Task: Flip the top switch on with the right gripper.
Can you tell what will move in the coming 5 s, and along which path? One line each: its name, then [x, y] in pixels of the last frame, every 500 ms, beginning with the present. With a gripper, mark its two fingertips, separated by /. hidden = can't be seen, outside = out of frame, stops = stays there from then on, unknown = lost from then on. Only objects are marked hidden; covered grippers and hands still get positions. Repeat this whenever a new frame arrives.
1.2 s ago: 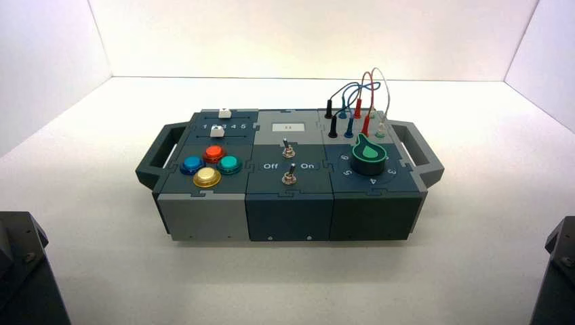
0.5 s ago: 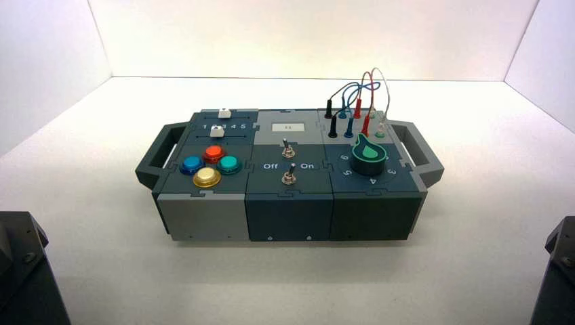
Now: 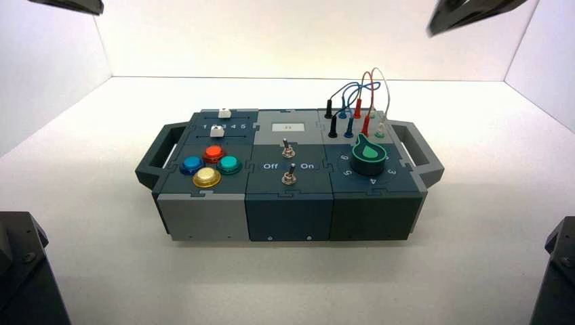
robot's left gripper: [81, 7]/[82, 7] [87, 21]/[87, 21] [92, 30]/[92, 30] [102, 39]/[103, 39] [140, 79]/[140, 79] [152, 117]/[152, 117] [162, 140]/[163, 140] [175, 144]/[175, 144] stops
robot's right gripper: [448, 24]/[449, 24] [400, 42]/[400, 42] [330, 79]/[330, 79] [272, 109]/[272, 109] [262, 112]/[263, 112] [255, 116]/[256, 116] [249, 128]/[250, 127] [255, 134]/[256, 134] [268, 148]/[269, 148] [275, 162]/[276, 162] [281, 147]/[282, 147]

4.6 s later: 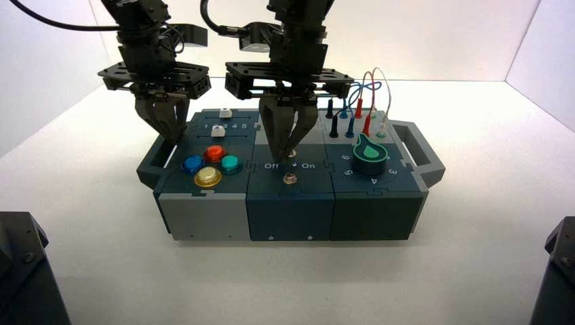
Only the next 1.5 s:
robot's left gripper: [175, 144]/[175, 144] [176, 143]/[176, 143] [176, 138]/[176, 138] [169, 80]/[169, 80]
robot's right gripper: [276, 161]/[276, 161] [285, 144]/[285, 144] [284, 135]/[285, 135] [280, 60]/[281, 60]

